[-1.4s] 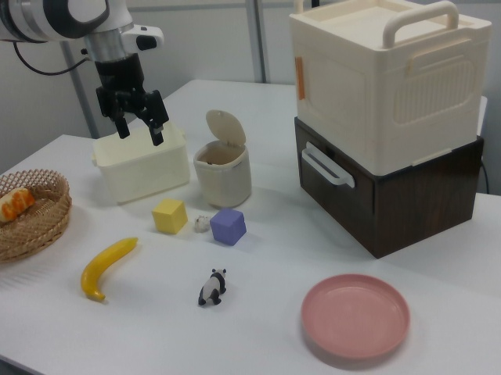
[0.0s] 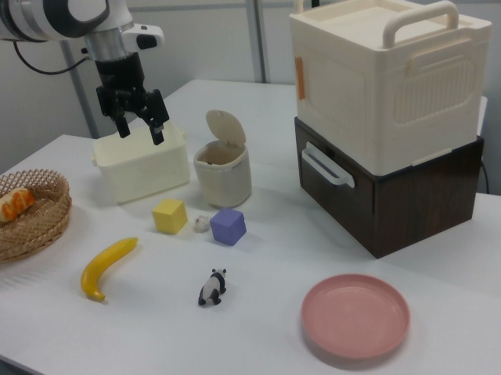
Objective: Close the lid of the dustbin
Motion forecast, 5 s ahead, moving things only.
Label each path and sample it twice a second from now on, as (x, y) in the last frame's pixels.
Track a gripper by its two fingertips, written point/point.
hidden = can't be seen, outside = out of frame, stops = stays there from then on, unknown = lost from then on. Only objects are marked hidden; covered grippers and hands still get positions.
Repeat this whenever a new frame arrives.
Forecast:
gripper: (159, 143)/(128, 137) (159, 143)/(129, 137) (159, 143)/(128, 137) (159, 142)/(127, 137) (152, 146)/(136, 144) (144, 146)/(144, 146) (149, 144)/(149, 144) (170, 131)/(170, 131) (196, 118)/(196, 118) (213, 104)/(213, 104) (222, 91)/(221, 91)

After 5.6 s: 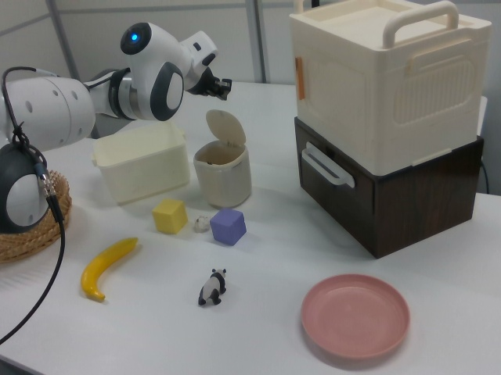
beige dustbin lid: (226, 128) (223, 136) (220, 146) (220, 154) stops
gripper: (226, 97)/(226, 97) (225, 125)/(225, 125) (219, 147)/(219, 147) (215, 155)/(215, 155) (214, 155)/(214, 155) (205, 136)/(204, 136) (185, 139)/(184, 139) (164, 145)/(158, 144) (168, 153)/(140, 151) (156, 151)/(122, 148) (151, 153)/(117, 149)

